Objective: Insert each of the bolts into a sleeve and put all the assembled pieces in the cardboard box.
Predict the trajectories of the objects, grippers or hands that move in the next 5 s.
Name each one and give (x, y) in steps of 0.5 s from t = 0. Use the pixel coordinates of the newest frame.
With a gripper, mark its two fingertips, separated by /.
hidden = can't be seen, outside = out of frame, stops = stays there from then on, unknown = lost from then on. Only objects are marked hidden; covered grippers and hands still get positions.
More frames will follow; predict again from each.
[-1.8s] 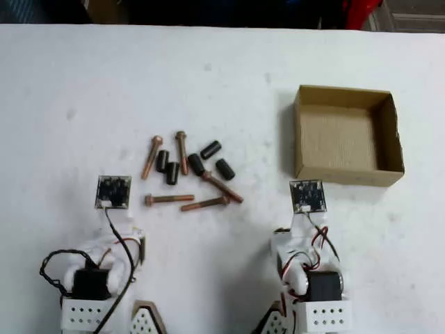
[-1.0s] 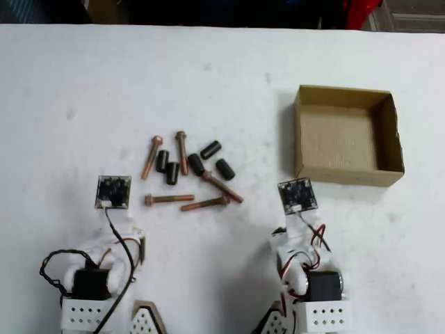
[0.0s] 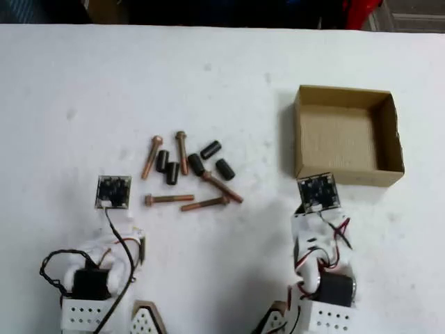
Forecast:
black sleeve: (225, 169) (225, 169) (225, 169) (225, 169) hidden hidden hidden hidden hidden (271, 217) (270, 215)
right gripper: (311, 201)/(327, 199) (330, 179)/(355, 173) (292, 166)/(314, 156) (225, 175)/(243, 163) (218, 171)/(235, 161) (220, 171)/(233, 162) (230, 163)/(241, 154) (249, 182)/(262, 172) (262, 214)/(276, 204) (264, 220)/(279, 209) (257, 213)/(271, 203)

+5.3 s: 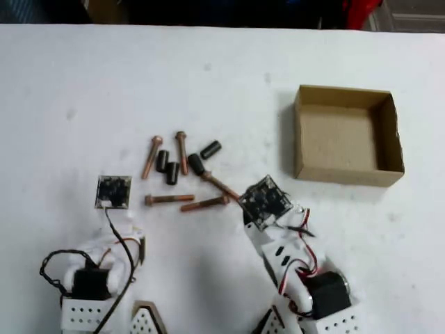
left gripper: (115, 235)/(122, 236) (118, 218)/(124, 219) (104, 204)/(116, 205) (107, 175)/(122, 178) (129, 154)/(143, 158) (137, 151)/(151, 155) (144, 150)/(158, 154) (150, 152)/(165, 156) (154, 153)/(163, 157) (155, 148)/(164, 152) (156, 144)/(165, 148)
right gripper: (247, 205)/(260, 196) (245, 205)/(259, 196) (245, 206)/(259, 197) (245, 207)/(259, 198) (245, 209)/(259, 200) (245, 209)/(259, 200) (245, 209)/(259, 200) (245, 209)/(259, 200) (245, 209)/(259, 200) (239, 198)/(252, 189) (232, 188)/(245, 179)

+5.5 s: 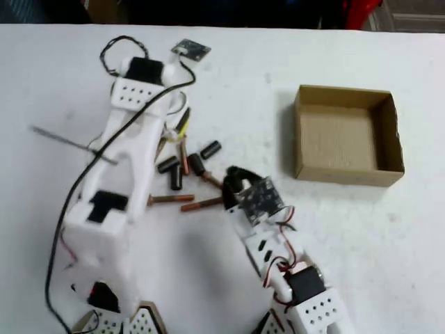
black sleeve: (235, 180) (224, 176) (210, 181) (199, 187) (196, 186) (198, 180) (203, 173) (203, 173) (203, 173) hidden hidden
copper bolt: (159, 148) hidden hidden (156, 134) (167, 126) (174, 123) (174, 127) (182, 127) (192, 130) (202, 149) (204, 153)
left gripper: (158, 139)/(167, 143) (146, 158)/(155, 162) (144, 156)/(154, 161) (148, 140)/(161, 144) (160, 125)/(175, 128) (168, 122)/(183, 125) (168, 126)/(183, 129) (176, 125)/(191, 129) (186, 129)/(200, 132) (196, 147)/(211, 151) (197, 151)/(213, 156)
right gripper: (225, 177)/(238, 168) (214, 174)/(228, 165) (200, 179)/(214, 169) (190, 186)/(205, 175) (186, 185)/(202, 175) (189, 178)/(205, 168) (193, 172)/(209, 162) (193, 172)/(209, 162) (193, 172)/(209, 162) (198, 170)/(214, 161) (198, 170)/(214, 161)

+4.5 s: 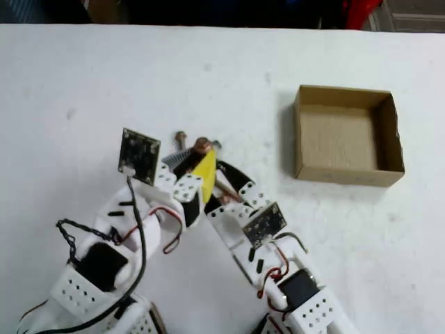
black sleeve: hidden hidden hidden (214, 171) (218, 171) (223, 172) (230, 174) (240, 179) (256, 181) (284, 179) (299, 168)
copper bolt: (202, 149) (204, 153) (208, 158) (212, 164) (217, 167) (224, 168) (231, 171) (240, 177) (256, 179) (284, 176) (299, 168)
left gripper: (196, 147)/(211, 151) (197, 151)/(213, 156) (166, 140)/(178, 143) (136, 128)/(144, 130) (123, 144)/(130, 145) (123, 178)/(129, 179) (123, 205)/(129, 206) (123, 221)/(130, 223) (123, 230)/(130, 232) stops
right gripper: (198, 170)/(214, 161) (198, 170)/(214, 161) (200, 170)/(217, 160) (203, 169)/(219, 160) (208, 169)/(224, 160) (214, 169)/(230, 160) (222, 171)/(237, 163) (232, 177)/(246, 170) (249, 179)/(263, 173) (277, 176)/(291, 172) (292, 166)/(306, 164)

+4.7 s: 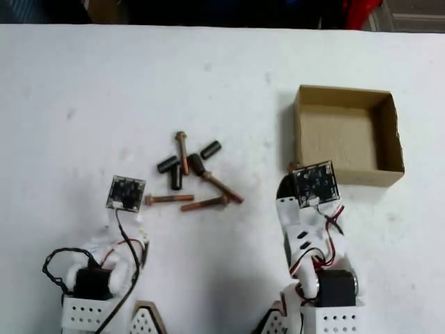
black sleeve: (295, 177) (301, 162) (307, 146) (314, 130) (310, 134) (306, 130) stops
copper bolt: (295, 175) (301, 163) (307, 150) (314, 138) (311, 140) (307, 138) stops
right gripper: (288, 175)/(302, 172) (296, 160)/(308, 158) (303, 145)/(315, 144) (311, 131)/(322, 130) (309, 130)/(328, 129) (320, 113)/(341, 113) (307, 104)/(330, 101) (248, 130)/(268, 121) (206, 152)/(223, 140) (192, 164)/(209, 152) (190, 167)/(207, 156)

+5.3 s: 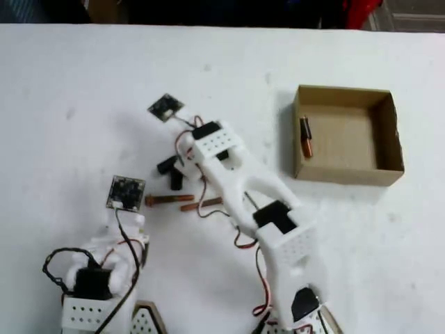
black sleeve: hidden hidden hidden hidden (255, 177) hidden hidden (273, 186) stops
left gripper: (123, 230)/(130, 232) (123, 230)/(130, 232) (123, 230)/(130, 232) (123, 230)/(130, 232) (123, 230)/(130, 232) (123, 227)/(130, 229) (124, 222)/(131, 224) (126, 203)/(134, 205) (120, 192)/(131, 195) (135, 178)/(149, 181) (169, 154)/(186, 158)
right gripper: (191, 168)/(207, 158) (192, 168)/(202, 161) (191, 157)/(202, 148) (216, 141)/(229, 131) (241, 161)/(256, 152) (251, 182)/(265, 173) (255, 189)/(269, 181) (263, 190)/(276, 183) (268, 185)/(283, 179) stops

